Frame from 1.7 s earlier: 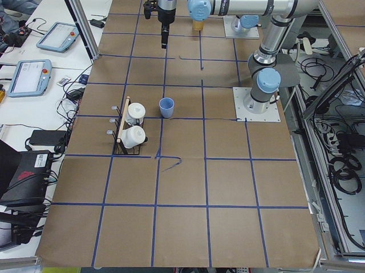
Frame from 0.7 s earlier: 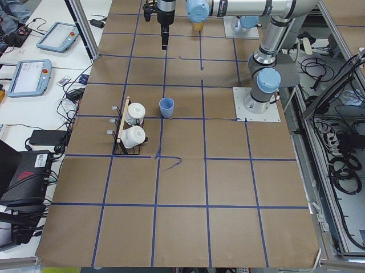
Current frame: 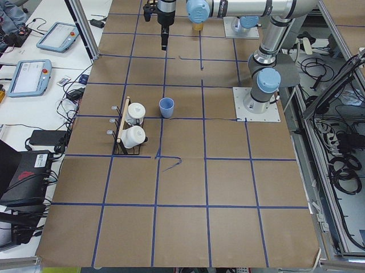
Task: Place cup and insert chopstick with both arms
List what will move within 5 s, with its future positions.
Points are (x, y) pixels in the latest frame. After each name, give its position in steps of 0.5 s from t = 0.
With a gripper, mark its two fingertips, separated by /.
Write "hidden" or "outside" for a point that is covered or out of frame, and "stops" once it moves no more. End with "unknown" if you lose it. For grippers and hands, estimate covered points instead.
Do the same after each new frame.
light blue cup: (167, 107) (167, 107) (167, 107) (167, 107) (167, 108) (167, 108) (167, 105) (167, 92) (166, 76) (163, 55) (161, 46)
robot's left gripper: (164, 51)/(164, 39) (163, 51)/(163, 39) (163, 51)/(163, 40) (162, 77)/(164, 65) (167, 107)/(168, 94) (167, 115)/(168, 103) (168, 114)/(168, 109) (167, 105)/(167, 105) (168, 77)/(168, 77) (167, 53)/(167, 53) (161, 49)/(161, 49)
robot's right gripper: outside outside outside outside outside (208, 3)/outside (211, 4)/outside (211, 3)/outside stops

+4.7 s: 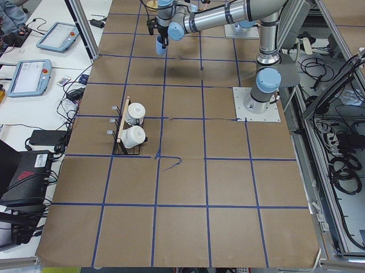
robot's left gripper: (164, 49)/(164, 48) (160, 51)/(160, 50) (161, 52)/(161, 51) (162, 52)/(162, 51) (161, 50)/(160, 43) (150, 50)/(152, 38) (147, 49)/(150, 38) (155, 47)/(156, 36) (164, 46)/(165, 35) stops
robot's right gripper: (210, 3)/(209, 1) outside outside outside (211, 3)/outside (213, 4)/outside (212, 2)/(212, 1) (211, 0)/outside outside outside outside

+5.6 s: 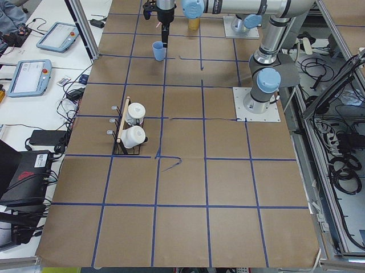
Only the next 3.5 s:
pink chopstick: (165, 16) (162, 22) (160, 28) (161, 37) (163, 44) stops
robot's right gripper: (174, 10)/(175, 10) (164, 16)/(165, 16) (165, 22)/(167, 22) (167, 24)/(168, 24) (162, 23)/(171, 22) (163, 12)/(175, 9) outside outside

